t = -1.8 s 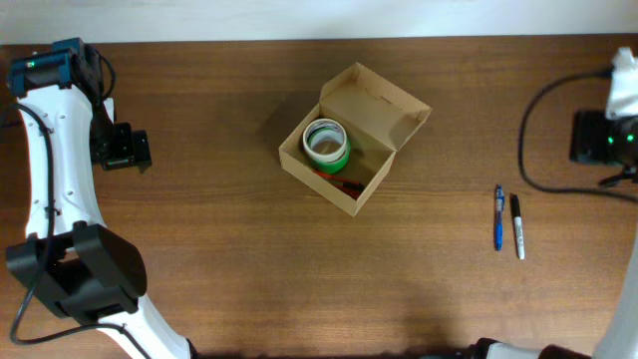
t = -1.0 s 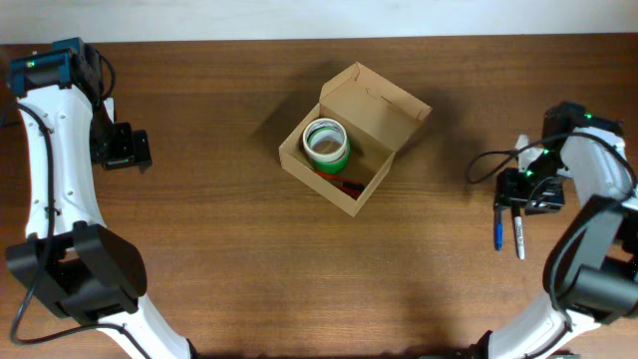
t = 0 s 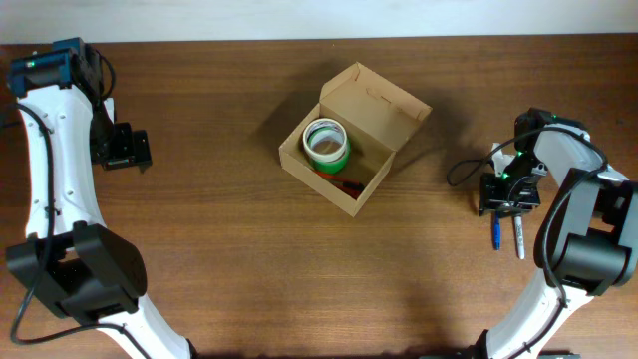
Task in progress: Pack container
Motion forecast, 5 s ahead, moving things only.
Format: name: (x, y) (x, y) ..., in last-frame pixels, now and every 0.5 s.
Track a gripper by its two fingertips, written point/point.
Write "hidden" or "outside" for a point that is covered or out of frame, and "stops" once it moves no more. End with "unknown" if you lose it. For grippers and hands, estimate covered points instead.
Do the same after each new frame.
blue pen: (495, 217) (487, 217) (487, 216) (485, 190) (482, 151) hidden (329, 132) (331, 162) (329, 171) (325, 171) hidden
robot's right gripper: (481, 215)/(499, 216) (482, 215)/(498, 216) (486, 217)/(491, 217) (475, 209)/(476, 209) (498, 77)/(499, 77) (351, 75)/(352, 75) (322, 124)/(322, 124) (327, 154)/(327, 154) (325, 167)/(326, 166) (321, 174)/(322, 174) (321, 188)/(330, 180)

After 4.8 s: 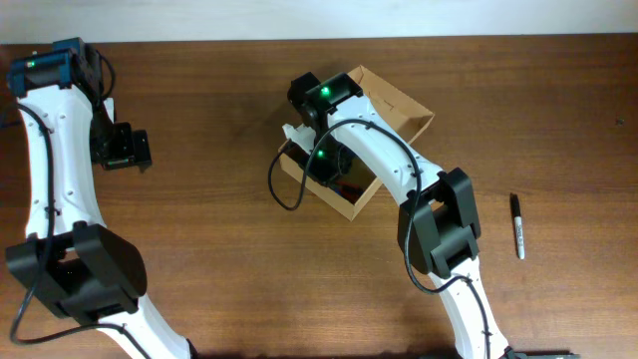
black-capped marker: (517, 226) (517, 226) (517, 226) (517, 226) (517, 226) (517, 226) (518, 226) (514, 204) (468, 96) (345, 117) (334, 144)
robot's right gripper: (324, 186)/(327, 183) (313, 166)/(324, 156) (447, 96)/(476, 84) (551, 190)/(587, 192) (522, 205)/(548, 205) (513, 218)/(532, 218) (518, 222)/(520, 222) (512, 198)/(512, 198) (459, 45)/(459, 45) (330, 118)/(330, 118) (324, 151)/(324, 150)

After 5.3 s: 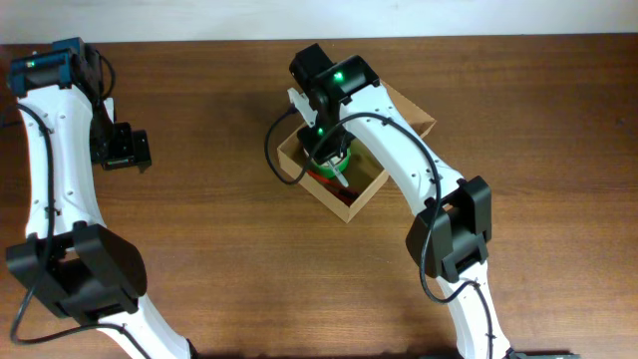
black-capped marker: (327, 161) (321, 179) (318, 180) (318, 182) (320, 182) (320, 182) (320, 182) (321, 182) (327, 181) hidden hidden
cardboard box: (354, 145) (354, 145) (354, 146) (354, 147) (354, 147) (354, 147) (354, 147) (353, 145) (345, 136) (332, 130) (326, 129)
white tape roll: (325, 144) hidden hidden hidden (325, 145) (325, 145) (325, 145) (324, 144) (319, 144) (310, 144) (304, 146)
green tape roll: (328, 154) (328, 154) (328, 154) (328, 154) (328, 154) (328, 154) (328, 154) (327, 153) (323, 152) (315, 152) (310, 152)
red pen: (333, 184) (333, 185) (332, 186) (331, 186) (331, 186) (331, 186) (331, 186) (333, 186) (340, 182) (343, 175) (339, 171)
robot's left gripper: (83, 183)/(141, 172) (83, 183)/(141, 172) (83, 183)/(141, 172) (83, 183)/(141, 172) (82, 182)/(140, 172) (39, 172)/(103, 171) (112, 110)/(156, 99) (154, 91)/(154, 91) (173, 89)/(174, 89) (169, 89)/(177, 87) (194, 94)/(194, 94)
robot's right gripper: (323, 154)/(323, 154) (317, 175)/(317, 175) (313, 177)/(317, 174) (311, 172)/(319, 166) (391, 53)/(409, 45) (577, 83)/(595, 88) (458, 148)/(470, 152) (422, 147)/(422, 147) (411, 118)/(411, 118) (379, 119)/(379, 119) (396, 116)/(396, 116)

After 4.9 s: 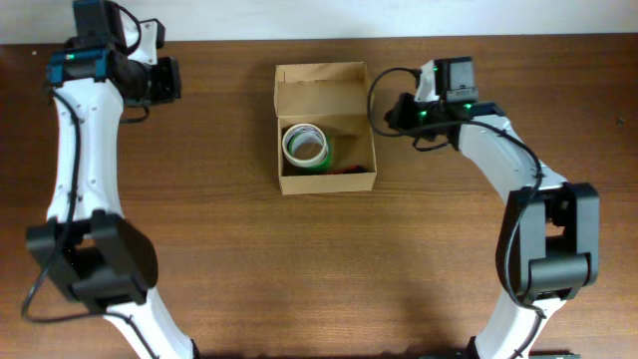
cardboard box: (326, 129) (326, 129) (326, 129) (326, 129) (326, 129) (326, 129) (319, 119) (315, 116) (315, 121) (316, 125) (317, 129)
robot's left gripper: (180, 89)/(180, 89) (261, 123)/(261, 123) (278, 111)/(278, 111) (273, 105)/(273, 105) (279, 106)/(279, 106) (282, 105)/(282, 105) (285, 94)/(285, 94) (281, 42)/(281, 42) (293, 42)/(293, 42) (295, 57)/(295, 57) (315, 62)/(315, 62)
robot's right gripper: (388, 117)/(388, 117) (393, 115)/(393, 115) (386, 115)/(386, 115) (386, 112)/(386, 112) (377, 108)/(377, 108) (372, 113)/(372, 113) (363, 94)/(363, 94) (361, 59)/(361, 59) (361, 58)/(361, 58) (362, 63)/(362, 63) (373, 53)/(373, 53)

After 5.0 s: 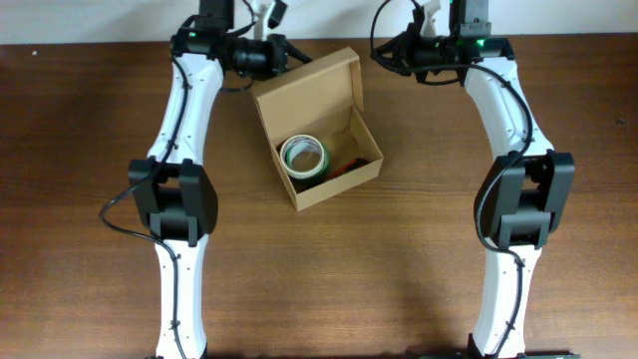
cardboard box: (317, 129) (323, 142) (328, 157) stops
robot's left gripper: (315, 62)/(315, 62) (338, 90)/(338, 90) (330, 126)/(330, 126) (304, 141)/(304, 141) (310, 147)/(310, 147) (291, 146)/(291, 146) (284, 164)/(284, 164) (285, 164)/(285, 164) (278, 140)/(278, 140) (236, 98)/(236, 98) (237, 134)/(237, 134)
robot's right gripper: (373, 53)/(373, 53) (381, 81)/(381, 81) (390, 88)/(390, 88) (376, 127)/(376, 127) (383, 138)/(383, 138) (384, 137)/(384, 137) (378, 144)/(378, 144) (376, 152)/(376, 152) (380, 109)/(380, 109) (435, 94)/(435, 94) (429, 138)/(430, 138)

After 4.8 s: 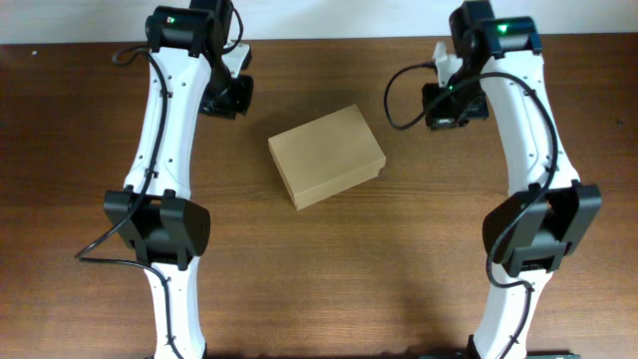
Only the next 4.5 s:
cardboard box: (328, 157) (328, 157) (346, 151) (350, 149) (323, 150) stops
robot's left gripper: (234, 116)/(234, 116) (257, 159)/(257, 159) (288, 151)/(288, 151) (291, 135)/(291, 135) (262, 128)/(262, 128) (213, 94)/(213, 94) (116, 28)/(171, 27) (109, 28)/(168, 27) stops
robot's right gripper: (432, 127)/(432, 127) (426, 140)/(426, 140) (426, 139)/(426, 139) (423, 146)/(424, 146) (377, 170)/(377, 170) (426, 132)/(426, 132) (469, 10)/(501, 7) (463, 12)/(527, 4) (462, 21)/(525, 14) (496, 13)/outside

